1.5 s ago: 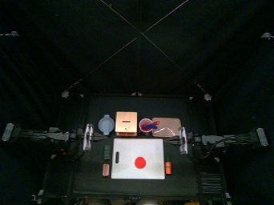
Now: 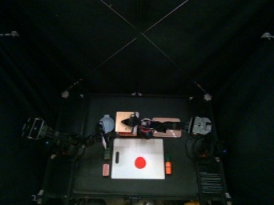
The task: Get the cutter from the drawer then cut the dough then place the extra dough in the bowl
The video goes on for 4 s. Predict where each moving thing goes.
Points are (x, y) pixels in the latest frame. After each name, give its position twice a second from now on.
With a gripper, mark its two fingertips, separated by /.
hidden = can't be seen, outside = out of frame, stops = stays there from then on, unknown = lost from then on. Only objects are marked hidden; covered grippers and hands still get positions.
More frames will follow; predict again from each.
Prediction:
wooden drawer with red front: (127, 128) (127, 128) (127, 128) (127, 128) (127, 128) (127, 128) (126, 130) (126, 133) (125, 136)
left gripper: (116, 134)/(117, 137) (121, 135)/(124, 137) (123, 135)/(127, 138) (124, 134)/(128, 137) (126, 135)/(129, 137) (127, 136)/(129, 137) (128, 137)/(129, 138) (128, 141)/(129, 142) (127, 145)/(128, 146)

